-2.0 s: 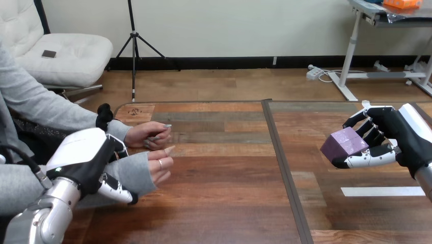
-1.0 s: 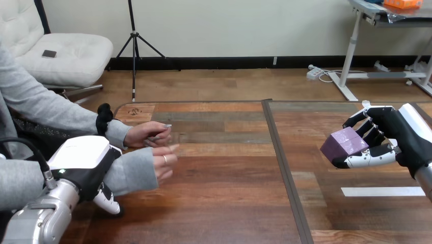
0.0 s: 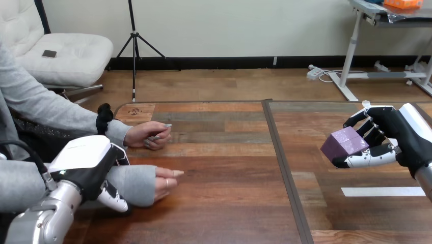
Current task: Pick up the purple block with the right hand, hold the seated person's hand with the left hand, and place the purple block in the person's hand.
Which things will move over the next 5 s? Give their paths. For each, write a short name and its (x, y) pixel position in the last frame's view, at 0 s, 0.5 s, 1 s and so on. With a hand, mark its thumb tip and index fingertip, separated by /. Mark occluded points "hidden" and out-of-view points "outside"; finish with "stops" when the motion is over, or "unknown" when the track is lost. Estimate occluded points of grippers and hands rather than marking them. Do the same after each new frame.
left robot hand: (128, 210)/(128, 175) (132, 207)/(129, 173) (134, 206)/(129, 172) (133, 209)/(128, 174) (129, 213)/(125, 177) (125, 216)/(123, 179) (124, 217)/(123, 179) (128, 217)/(126, 178) (131, 215)/(129, 177) stops

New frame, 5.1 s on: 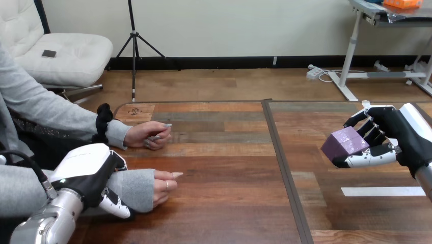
purple block: (345, 147) (345, 147) (345, 147) (345, 147) (344, 148) (343, 148) (341, 146) (340, 144) (331, 142) (317, 140) (305, 137)
left robot hand: (131, 215)/(127, 179) (130, 215)/(126, 178) (130, 215)/(124, 178) (134, 207)/(127, 171) (140, 198)/(130, 163) (144, 190)/(131, 158) (145, 185)/(131, 154) (146, 180)/(132, 151) (145, 180)/(133, 151) (149, 182)/(138, 154) (154, 183)/(143, 155)
right robot hand: (334, 162)/(345, 127) (334, 162)/(345, 127) (334, 162)/(345, 127) (334, 163)/(345, 127) (333, 164)/(344, 128) (332, 163)/(343, 128) (330, 162)/(341, 126) (329, 160)/(339, 124) (321, 159)/(331, 122) (307, 157)/(317, 120) (295, 154)/(305, 117)
human hand on the right: (182, 174)/(177, 185) (181, 171)/(175, 182) (179, 168)/(174, 179) (181, 160)/(177, 173) (184, 151)/(181, 165) (186, 145)/(189, 161) (187, 141)/(198, 158) (188, 136)/(207, 155) (191, 139)/(212, 157) (197, 143)/(218, 161) (199, 143)/(221, 162)

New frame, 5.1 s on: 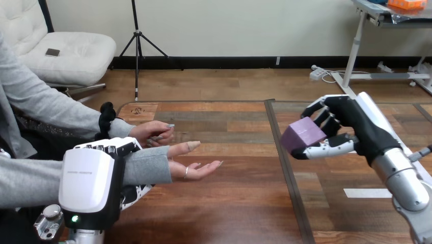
purple block: (303, 137) (289, 138) (273, 136) (259, 132) (254, 129) (252, 131) (251, 133) (245, 134) (235, 134) (227, 133) (217, 129)
left robot hand: (155, 183)/(144, 155) (160, 178)/(148, 151) (167, 175)/(156, 147) (171, 177)/(161, 145) (173, 181)/(164, 145) (173, 183)/(165, 146) (172, 186)/(166, 147) (172, 188)/(166, 148) (172, 189)/(167, 149) (171, 187)/(166, 147) (172, 185)/(165, 146)
right robot hand: (293, 154)/(302, 117) (279, 155)/(289, 118) (265, 154)/(274, 115) (250, 150)/(258, 111) (246, 147)/(252, 107) (245, 149)/(250, 109) (243, 151)/(248, 112) (237, 153)/(242, 112) (228, 154)/(232, 112) (222, 154)/(222, 111) (213, 152)/(212, 106)
human hand on the right: (200, 143)/(221, 162) (204, 137)/(227, 159) (210, 130)/(237, 149) (212, 127)/(240, 150) (213, 126)/(241, 173) (214, 127)/(240, 170) (214, 127)/(239, 167) (214, 134)/(238, 163) (214, 144)/(237, 158) (213, 147)/(233, 149) (203, 142)/(226, 140)

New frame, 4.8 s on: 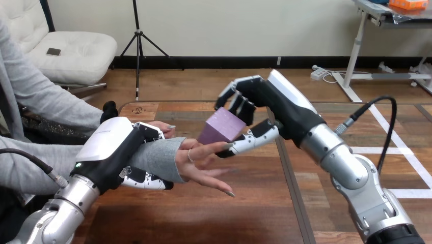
purple block: (221, 130) (211, 127) (207, 130) (208, 135) (208, 137) (208, 138) (209, 139) (210, 142) stops
right robot hand: (217, 152)/(217, 108) (207, 150)/(205, 104) (204, 155)/(199, 106) (205, 161)/(200, 112) (205, 162)/(200, 114) (205, 163)/(200, 115) (205, 164)/(201, 116) (207, 165)/(202, 119) (207, 162)/(202, 119) (208, 153)/(203, 116) (216, 143)/(204, 110)
human hand on the right: (208, 145)/(231, 145) (195, 137)/(218, 133) (192, 135)/(216, 135) (193, 132)/(216, 139) (193, 131)/(217, 140) (194, 130)/(216, 140) (195, 130)/(216, 140) (197, 132)/(218, 142) (197, 132)/(218, 141) (197, 131)/(218, 141) (199, 132)/(222, 145)

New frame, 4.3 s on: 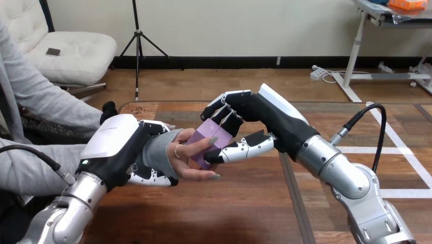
purple block: (209, 144) (211, 144) (213, 144) (213, 147) (208, 164) (199, 187) (186, 188) (167, 173) (160, 168) stops
left robot hand: (176, 182)/(169, 140) (177, 184)/(170, 141) (178, 185)/(171, 141) (178, 188)/(172, 142) (176, 191)/(168, 145) (176, 183)/(163, 146) (168, 173)/(159, 142) (151, 166)/(158, 142) (147, 181)/(157, 157) (140, 181)/(154, 154) (134, 182)/(152, 150)
right robot hand: (205, 157)/(202, 118) (213, 147)/(204, 112) (220, 137)/(205, 107) (229, 127)/(208, 102) (248, 119)/(220, 97) (291, 115)/(243, 92) (328, 118)/(266, 93) (336, 140)/(273, 112) (339, 159)/(279, 131) (342, 165)/(281, 137) (345, 170)/(283, 142)
human hand on the right: (196, 131)/(217, 139) (198, 131)/(221, 143) (201, 132)/(224, 148) (203, 134)/(227, 156) (202, 145)/(224, 179) (194, 165)/(214, 202) (179, 170)/(200, 203) (158, 163)/(181, 180) (152, 161)/(175, 174) (152, 162)/(175, 176) (151, 163)/(174, 178)

